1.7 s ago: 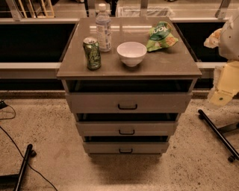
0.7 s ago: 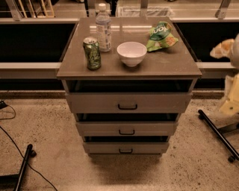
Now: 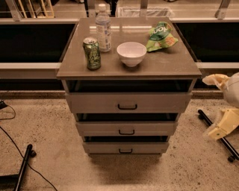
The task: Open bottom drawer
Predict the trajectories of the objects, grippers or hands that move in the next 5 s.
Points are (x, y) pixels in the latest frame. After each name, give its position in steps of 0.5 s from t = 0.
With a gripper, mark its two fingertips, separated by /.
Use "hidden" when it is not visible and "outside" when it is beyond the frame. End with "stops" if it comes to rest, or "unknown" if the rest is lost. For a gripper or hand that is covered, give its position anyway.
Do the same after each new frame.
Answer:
robot gripper with yellow fingers: (203, 80)/(207, 136) (188, 90)/(190, 142) (174, 99)/(174, 148) (164, 107)/(162, 152) (163, 111)/(161, 154) (162, 128)/(165, 166) (160, 137)/(165, 173) (158, 140)/(163, 175) (153, 141)/(157, 174) (148, 142)/(151, 173) (147, 142)/(149, 171)

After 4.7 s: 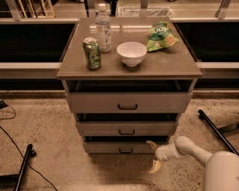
grey drawer with black handle: (126, 147) (126, 147) (126, 147) (126, 147) (126, 148) (126, 148) (126, 150) (126, 153) (126, 157) stops
robot gripper with yellow fingers: (146, 142)/(149, 172) (147, 141)/(149, 171) (148, 140)/(150, 169) (148, 140)/(149, 167) (147, 142)/(148, 163) (146, 143)/(147, 160) (146, 148)/(147, 164) (146, 154)/(147, 171) (146, 164)/(148, 179) (145, 167)/(146, 182) (142, 164)/(145, 181)

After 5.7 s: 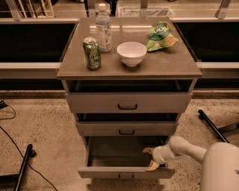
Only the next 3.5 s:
grey drawer with black handle: (126, 159) (126, 159) (126, 159) (126, 159) (126, 160) (126, 162) (126, 164) (126, 166)
robot gripper with yellow fingers: (143, 151)/(146, 170) (144, 150)/(146, 163) (145, 154)/(145, 157) (143, 159)/(144, 162) (141, 164)/(143, 167) (139, 170)/(141, 172) (138, 175)/(140, 178) (138, 176)/(140, 179)

